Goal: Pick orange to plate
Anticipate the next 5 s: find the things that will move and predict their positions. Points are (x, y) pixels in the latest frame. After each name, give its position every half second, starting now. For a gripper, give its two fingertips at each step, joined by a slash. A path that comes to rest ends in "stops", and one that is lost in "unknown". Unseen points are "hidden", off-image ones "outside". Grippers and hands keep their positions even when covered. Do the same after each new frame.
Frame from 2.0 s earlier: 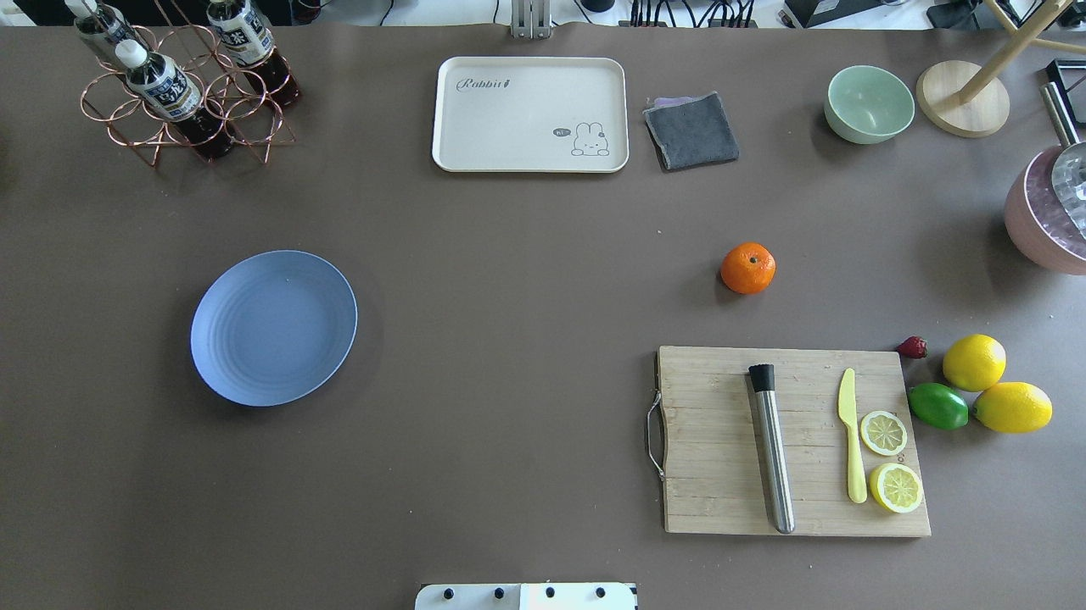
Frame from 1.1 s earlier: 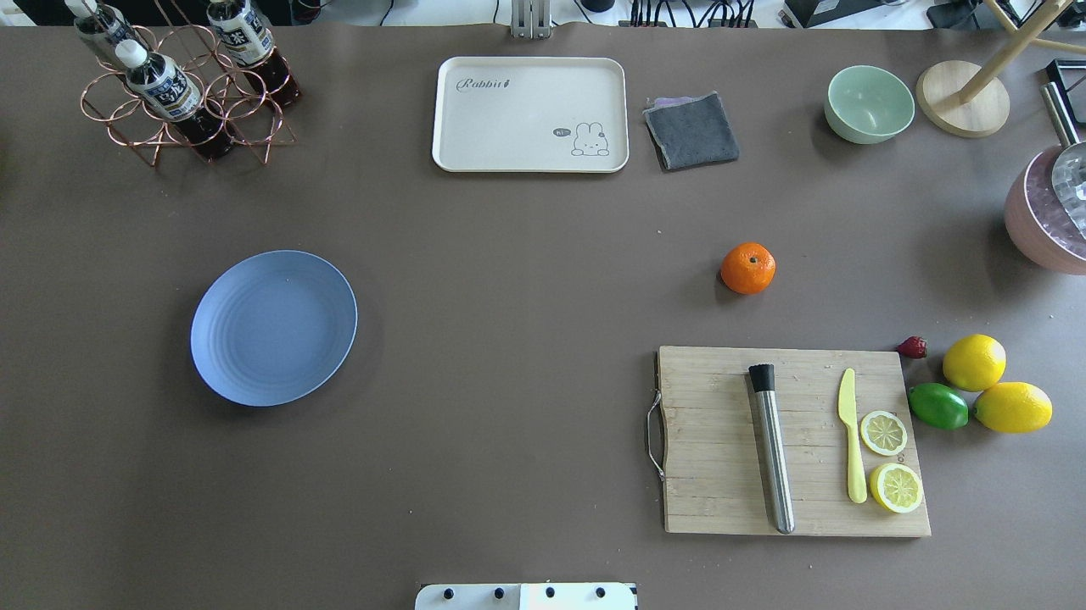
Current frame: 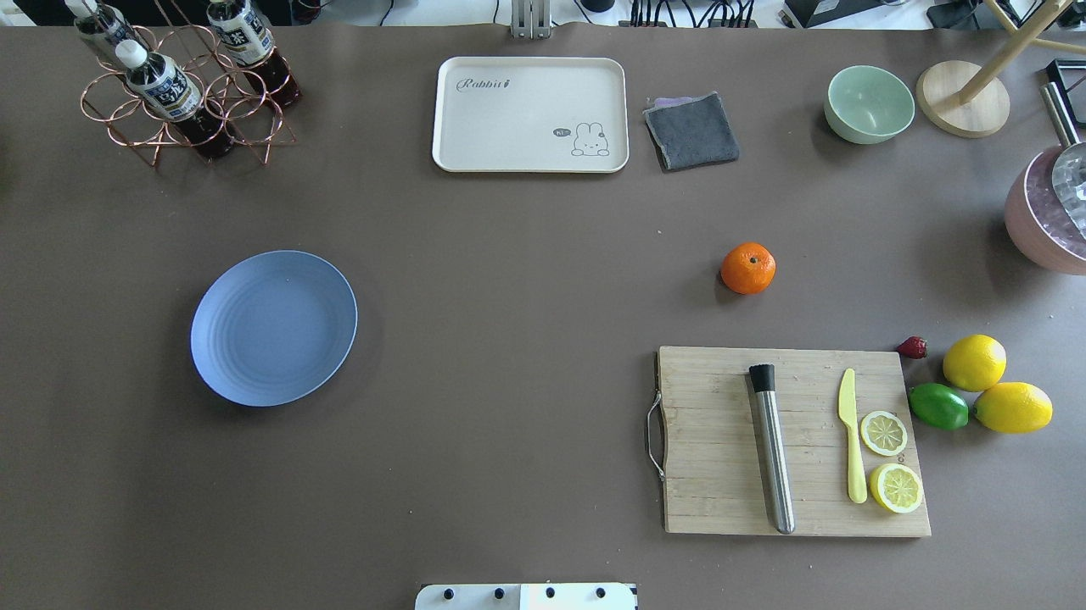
blue plate: (273, 329) (273, 329) (273, 329) (273, 329) (273, 329) (282, 329) (334, 307) (395, 280) (460, 262) (525, 284) (531, 288)
robot's left gripper: outside outside/(28, 240) (91, 262)/(145, 252) (164, 297)/(217, 289) (188, 314)/(239, 310) (212, 319)/(238, 315) (225, 311)/(227, 311) (256, 281)/(258, 280) (390, 277)/(393, 276) (455, 305)/(458, 303) (457, 309)/(466, 304)
robot's right gripper: outside outside outside outside (1077, 188)/outside (1036, 194)/outside (1010, 196)/(1073, 198) (966, 204)/(1028, 208) (904, 216)/(965, 221) (841, 217)/(902, 224) (793, 222)/(854, 232)

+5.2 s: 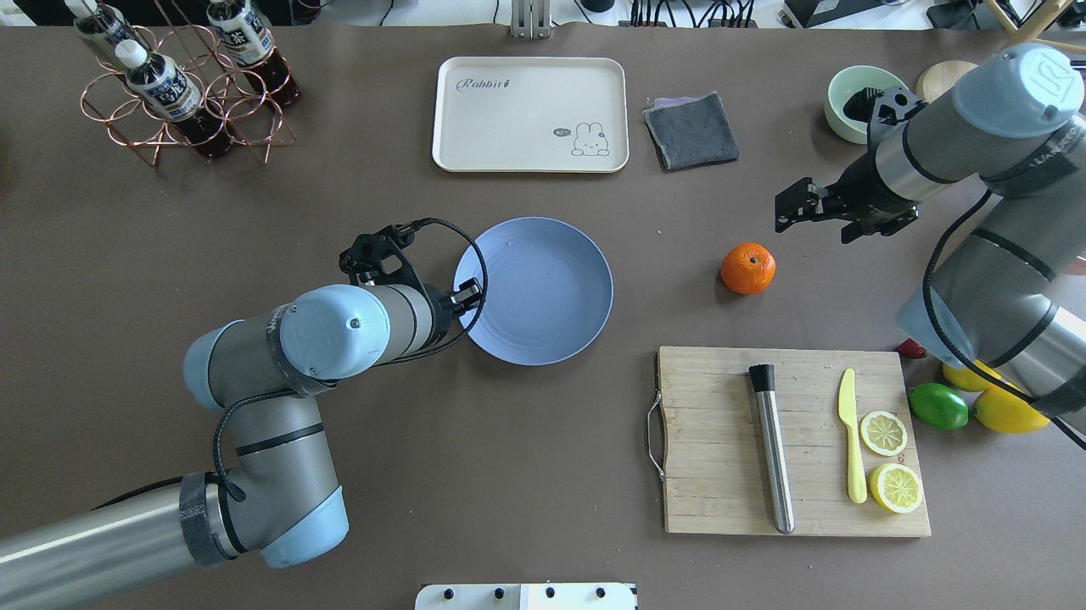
orange: (748, 268) (748, 268) (745, 266) (740, 264) (718, 262) (626, 260) (543, 276) (536, 281) (529, 285) stops
robot's left gripper: (449, 312)/(472, 300) (396, 308)/(453, 287) (377, 286)/(436, 269) (373, 285)/(432, 270) (362, 271)/(422, 258) (280, 231)/(343, 241) (193, 220)/(258, 234) (174, 221)/(239, 234) (156, 224)/(221, 235) (94, 232)/(161, 239) outside
robot's right gripper: (779, 226)/(840, 236) (739, 252)/(800, 258) (726, 267)/(786, 271) (712, 264)/(772, 268) (702, 256)/(749, 258) (600, 256)/(648, 260) (519, 275)/(569, 276) (513, 285)/(561, 285) (485, 284)/(546, 283) (500, 247)/(570, 249) (725, 187)/(799, 176)

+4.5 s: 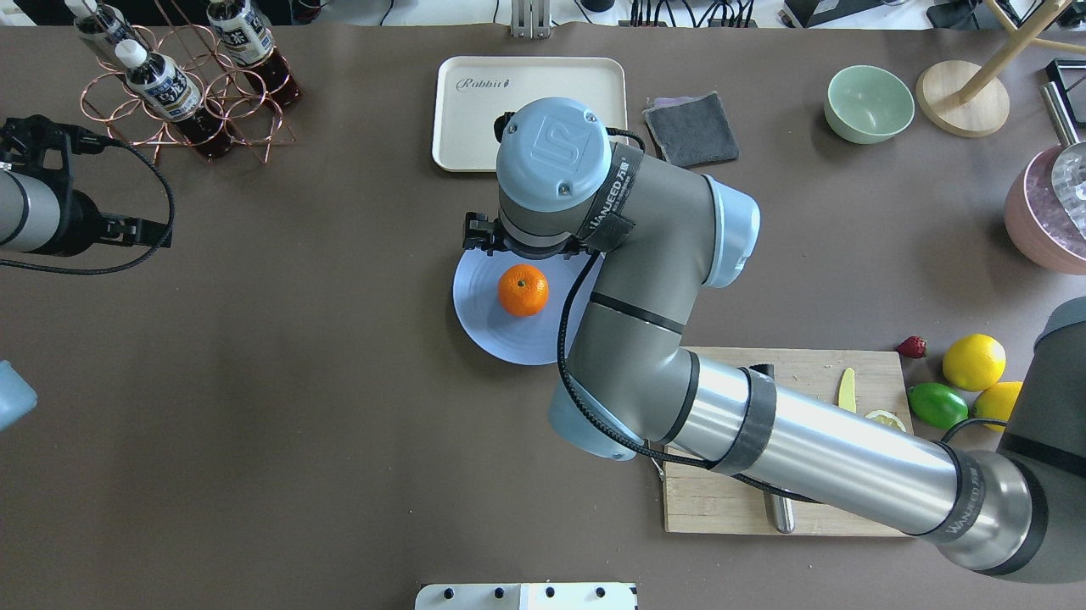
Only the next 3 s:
robot's left gripper: (98, 232)/(166, 239) outside outside outside outside outside outside
robot's right gripper: (497, 249)/(566, 251) (712, 190)/(786, 180) (1012, 171)/(1084, 155) outside outside outside outside

